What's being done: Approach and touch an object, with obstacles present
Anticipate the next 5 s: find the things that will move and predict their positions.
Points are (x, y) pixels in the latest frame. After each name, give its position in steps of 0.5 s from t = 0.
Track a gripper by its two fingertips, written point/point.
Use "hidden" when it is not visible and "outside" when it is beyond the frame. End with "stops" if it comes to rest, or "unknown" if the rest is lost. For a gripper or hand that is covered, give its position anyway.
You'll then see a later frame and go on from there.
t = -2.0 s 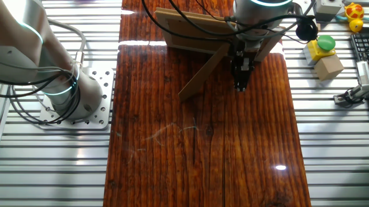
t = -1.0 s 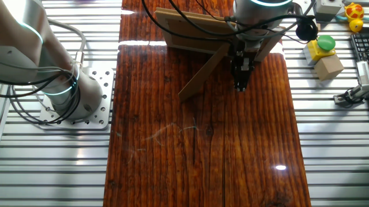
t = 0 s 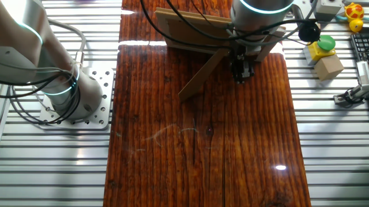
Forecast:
gripper: (233, 65)/(237, 84) (235, 74)/(235, 76) (234, 74)/(234, 74) (239, 49)/(239, 49) (244, 29)/(244, 29) (246, 23)/(246, 23) (251, 14)/(251, 14) (254, 9)/(254, 9) (252, 10)/(252, 10) (253, 13)/(253, 13) (253, 15)/(253, 15)

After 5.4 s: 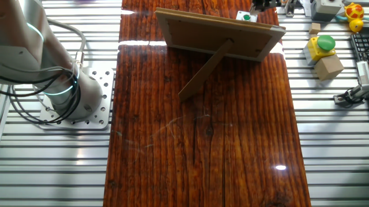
gripper: (253, 16)/(253, 16) (253, 15)/(253, 15) (253, 18)/(253, 18) (254, 28)/(254, 28) (249, 34)/(249, 34) (246, 36)/(246, 36) stops

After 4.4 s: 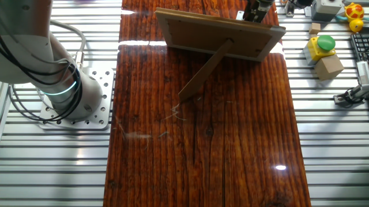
gripper: (244, 34)/(244, 34) (244, 34)/(244, 34) (244, 34)/(244, 34) (244, 34)/(244, 34) (244, 34)/(244, 34) (244, 34)/(244, 34) (246, 34)/(246, 34) (250, 35)/(250, 35) (265, 34)/(265, 34) (283, 36)/(283, 36) (284, 33)/(284, 33)

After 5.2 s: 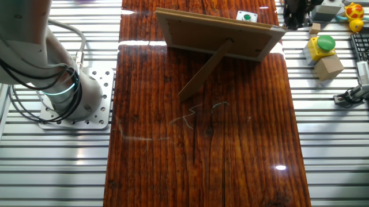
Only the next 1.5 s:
gripper: (285, 33)/(285, 33) (284, 33)/(284, 33) (284, 33)/(284, 33) (294, 38)/(294, 38)

